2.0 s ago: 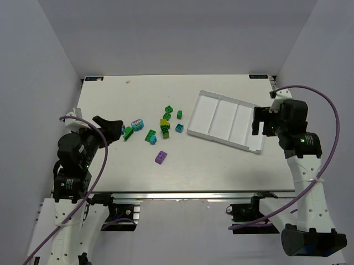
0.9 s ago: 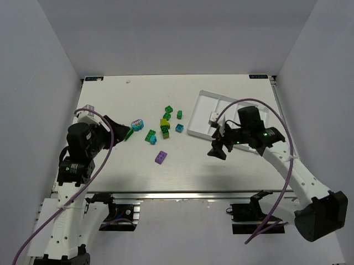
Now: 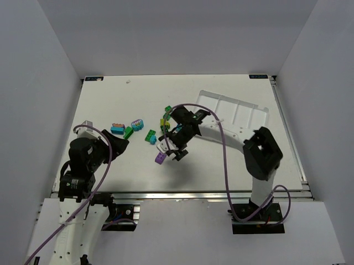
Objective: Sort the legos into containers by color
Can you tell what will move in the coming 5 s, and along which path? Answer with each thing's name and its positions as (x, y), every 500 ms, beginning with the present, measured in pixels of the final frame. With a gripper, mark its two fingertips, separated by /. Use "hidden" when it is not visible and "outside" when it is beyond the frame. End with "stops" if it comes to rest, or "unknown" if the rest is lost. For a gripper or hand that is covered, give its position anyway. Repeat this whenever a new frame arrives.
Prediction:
purple rectangular brick: (161, 157) (161, 157) (162, 156) (170, 146) (206, 110) (206, 102) (207, 105) stops
robot's left gripper: (117, 147)/(128, 140) (114, 148)/(125, 140) (115, 147)/(125, 140) (125, 148)/(130, 143) (131, 147)/(136, 142) (130, 149)/(136, 143) (131, 151)/(138, 144) (142, 140)/(152, 136) (144, 139)/(155, 138) (147, 138)/(156, 138) (150, 139)/(156, 140)
robot's right gripper: (172, 160)/(162, 148) (168, 162)/(158, 154) (165, 161)/(158, 155) (171, 154)/(168, 149) (209, 111)/(213, 107) (205, 102)/(210, 99) (206, 103)/(215, 94) (212, 133)/(215, 124) (217, 140)/(221, 129) stops

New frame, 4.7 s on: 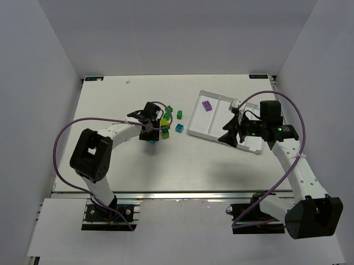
small teal square brick: (153, 140) (153, 140) hidden hidden (222, 115) hidden (228, 118) hidden hidden hidden hidden
robot's left gripper: (148, 139)/(156, 140) (151, 140)/(156, 141) (156, 136)/(160, 136) (198, 120)/(202, 120) (220, 118)/(224, 118) (221, 110)/(226, 109) (163, 108)/(175, 105) (134, 142)/(146, 135) stops
robot's right gripper: (218, 139)/(223, 128) (218, 138)/(223, 128) (221, 134)/(222, 133) (232, 125)/(232, 125) (236, 123)/(236, 123) (231, 130)/(237, 124) (203, 139)/(209, 126) (174, 128)/(182, 117) (176, 131)/(183, 121) (178, 131)/(182, 125) (178, 130)/(180, 126)

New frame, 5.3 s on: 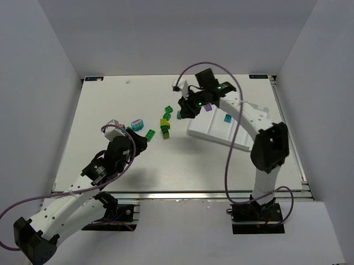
small teal square brick: (181, 115) (223, 117) (221, 126) stops
rounded teal printed brick: (137, 125) (137, 125) (137, 125) (137, 125) (137, 125) (137, 125) (137, 125) (136, 126) (137, 126) (141, 125) (163, 121)
robot's left gripper: (136, 144)/(146, 138) (138, 143)/(148, 137) (139, 145)/(150, 138) (143, 132)/(143, 132) (133, 122)/(145, 117) (128, 117)/(140, 119) (132, 120)/(141, 125) (134, 120)/(142, 124) (134, 123)/(143, 127) (136, 124)/(143, 127) (165, 114)/(173, 117)
robot's right gripper: (182, 117)/(184, 112) (222, 120)/(225, 117) (219, 126)/(225, 122) (219, 123)/(228, 112) (217, 137)/(223, 124) (217, 138)/(224, 124) (218, 138)/(224, 124) (219, 137)/(226, 125) (220, 137)/(227, 124) (220, 136)/(227, 124) (231, 122)/(231, 122)

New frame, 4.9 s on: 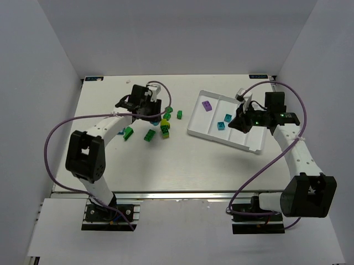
rounded teal printed brick: (155, 120) (197, 123) (220, 124) (225, 123) stops
robot's left gripper: (153, 117)/(161, 119) (207, 121)/(214, 124) (216, 116)/(224, 118) (215, 118)/(221, 120) (177, 110)/(177, 110) (115, 132)/(126, 124) (107, 137)/(121, 128) (105, 132)/(121, 128) (109, 134)/(124, 131) (110, 131)/(124, 130) (112, 130)/(124, 129)
robot's right gripper: (228, 125)/(228, 125) (238, 118)/(238, 118) (241, 117)/(243, 116) (235, 123)/(247, 113) (236, 125)/(238, 122) (227, 133)/(231, 125) stops

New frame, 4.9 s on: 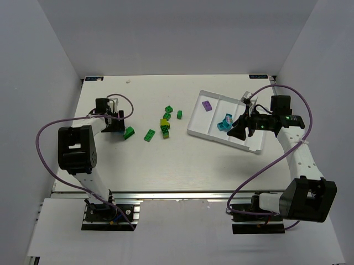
long teal brick: (118, 131) hidden hidden hidden hidden hidden hidden hidden (199, 160) stops
purple brick with orange print: hidden (142, 115) (160, 123) (180, 131) (185, 132) (186, 134) (186, 130) (193, 124) (203, 116) (211, 111) (206, 116)
robot's left gripper: (111, 130)/(123, 129) (119, 122)/(130, 121) (161, 129)/(170, 131) (177, 138)/(186, 141) (180, 136)/(188, 140) (181, 137)/(189, 140) (180, 134)/(189, 138) (177, 136)/(187, 141) (175, 137)/(184, 139) (177, 143)/(186, 140) (186, 151)/(199, 147)
robot's right gripper: (227, 133)/(232, 125) (218, 136)/(220, 132) (195, 126)/(199, 125) (186, 124)/(193, 127) (183, 130)/(190, 133) (183, 134)/(188, 136) (184, 132)/(188, 134) (191, 126)/(194, 127) (200, 116)/(205, 116) (212, 113)/(218, 111) (204, 112)/(214, 107)

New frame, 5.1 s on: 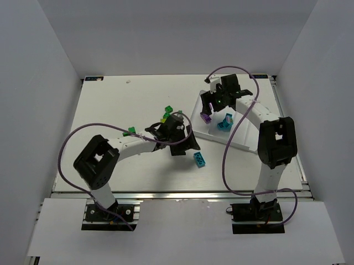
long teal brick: (199, 160) (198, 160) (195, 160) (208, 139) (216, 126) (216, 131) (216, 132) hidden hidden hidden (216, 132)
robot's left gripper: (186, 153)/(199, 148) (192, 157)/(207, 154) (191, 161)/(197, 160) (209, 140)/(216, 140) (212, 125)/(223, 125) (213, 126)/(215, 126) (148, 120)/(154, 117) (126, 138)/(138, 129) (115, 146)/(128, 136) (115, 147)/(128, 137) (130, 140)/(139, 132)
robot's right gripper: (203, 112)/(214, 106) (229, 99)/(242, 93) (237, 108)/(250, 102) (244, 114)/(250, 110) (246, 116)/(252, 111) (240, 128)/(248, 116) (203, 148)/(203, 145) (157, 132)/(168, 124) (159, 130)/(170, 123) (163, 131)/(167, 128) (161, 127)/(165, 123)

